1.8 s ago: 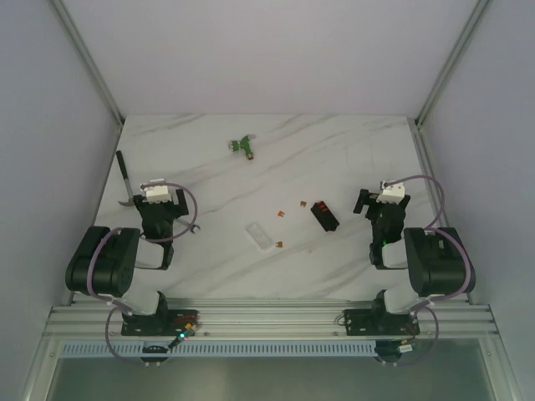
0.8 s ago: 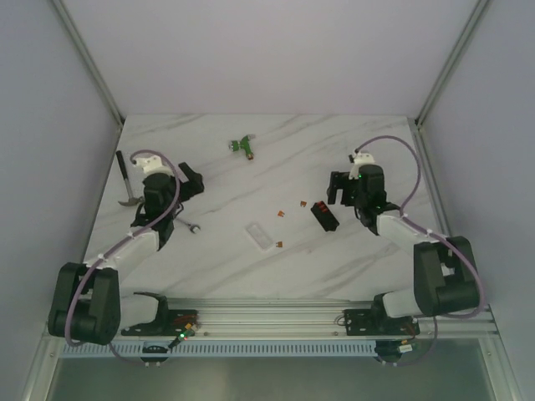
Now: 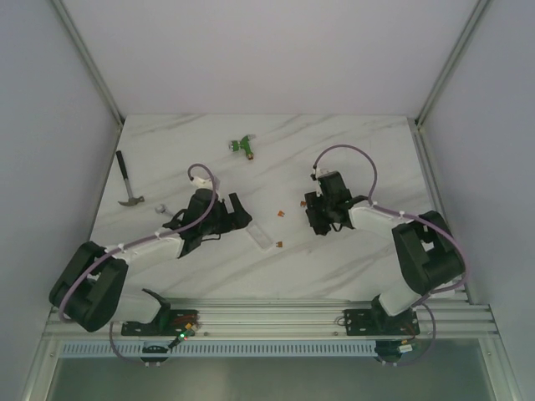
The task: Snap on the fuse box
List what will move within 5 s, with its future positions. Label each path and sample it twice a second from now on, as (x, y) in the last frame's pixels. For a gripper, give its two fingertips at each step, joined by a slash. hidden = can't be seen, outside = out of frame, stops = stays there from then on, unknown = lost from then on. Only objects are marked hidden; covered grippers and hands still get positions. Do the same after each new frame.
black fuse box: (318, 220) (311, 223) (310, 223) (299, 221) (272, 225) (257, 233) (257, 233) (259, 227) (266, 220) (271, 217) (271, 217)
clear plastic cover: (259, 236) (260, 238) (246, 239) (231, 238) (224, 236) stops
robot's left gripper: (228, 223)/(250, 217) (242, 225)/(267, 223) (234, 234)/(261, 234) (203, 230)/(230, 226) (193, 221)/(220, 214) (196, 223)/(221, 215) (201, 217)/(226, 209) (203, 218)/(228, 210) (226, 207)/(246, 203) (241, 214)/(259, 211) (249, 216)/(267, 213)
robot's right gripper: (310, 219)/(326, 216) (306, 222)/(320, 218) (307, 221)/(320, 218) (300, 224)/(313, 220) (255, 223)/(268, 217) (249, 234)/(268, 221) (259, 240)/(279, 225) (263, 236)/(282, 220) (281, 220)/(301, 210) (283, 209)/(303, 202) (288, 207)/(305, 200)

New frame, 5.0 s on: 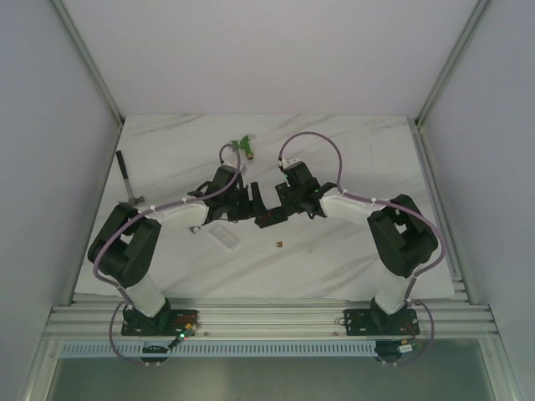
black fuse box: (271, 217) (263, 221) (257, 228) stops
robot's left gripper: (250, 216)/(267, 213) (248, 226)/(265, 222) (240, 236)/(259, 231) (216, 222)/(239, 214) (206, 218)/(229, 209) (205, 218)/(228, 209) (204, 218)/(227, 209) (203, 217)/(226, 208) (202, 217)/(226, 209) (203, 219)/(227, 210) (207, 219)/(230, 210)
robot's right gripper: (288, 208)/(305, 200) (275, 210)/(291, 201) (269, 216)/(283, 205) (277, 230)/(291, 221) (279, 246)/(290, 238) (288, 232)/(299, 226) (280, 231)/(295, 227) (275, 239)/(290, 237) (276, 240)/(286, 239) (276, 239)/(283, 238) (274, 237)/(280, 237)

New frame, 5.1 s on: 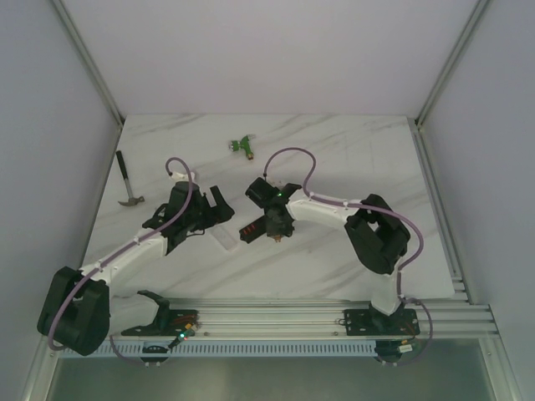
orange blade fuse: (278, 238) hidden hidden hidden hidden hidden hidden (257, 200) (262, 205) (268, 209) hidden
robot's left gripper: (210, 219)/(232, 211) (231, 219)/(251, 217) (250, 207)/(259, 209) (254, 205)/(261, 207) (256, 203)/(263, 205) (262, 203)/(262, 203) (258, 201)/(258, 201) (258, 200)/(258, 200) (263, 204)/(263, 204) (270, 210)/(270, 210) (272, 213)/(272, 213)
robot's right gripper: (275, 236)/(280, 235) (268, 207)/(274, 207) (263, 195)/(269, 195) (261, 195)/(267, 196) (261, 198)/(266, 199) (261, 198)/(265, 199) (270, 186)/(284, 186) (277, 186)/(294, 171) (274, 208)/(277, 194) (271, 210)/(270, 204) (272, 213)/(272, 211)

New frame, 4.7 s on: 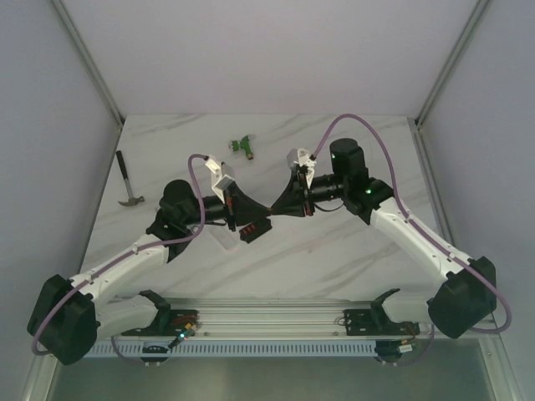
robot's left gripper: (271, 211)/(271, 211) (272, 213)/(272, 213) (244, 201)/(254, 208) (233, 209)/(245, 209) (234, 217)/(246, 214) (235, 223)/(245, 220) (236, 227)/(245, 223) (236, 227)/(245, 224) (236, 227)/(245, 224) (236, 227)/(245, 223) (235, 223)/(245, 218)
robot's right gripper: (271, 211)/(271, 208) (272, 213)/(272, 211) (272, 203)/(272, 201) (265, 215)/(266, 214) (258, 218)/(259, 217) (259, 222)/(260, 221) (258, 224)/(259, 223) stops

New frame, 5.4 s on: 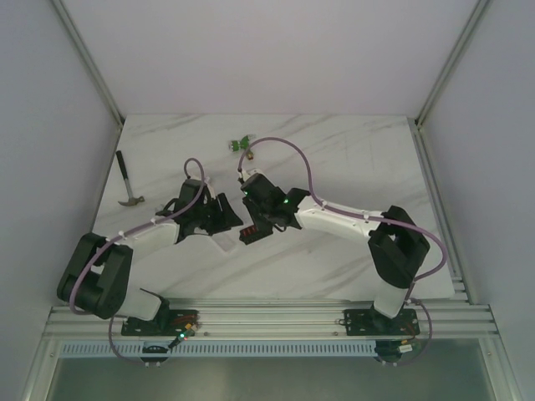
black fuse box: (256, 233) (256, 233) (256, 233) (258, 234) (269, 240) (281, 244) stops
robot's left gripper: (231, 227)/(242, 222) (234, 231)/(245, 226) (235, 234)/(247, 229) (241, 233)/(251, 230) (256, 238)/(264, 235) (267, 243)/(274, 240) stops
robot's right gripper: (256, 223)/(261, 220) (256, 225)/(262, 222) (257, 223)/(261, 221) (259, 225)/(260, 225) (274, 233)/(275, 232) (280, 231)/(282, 231) (286, 233)/(288, 233) stops

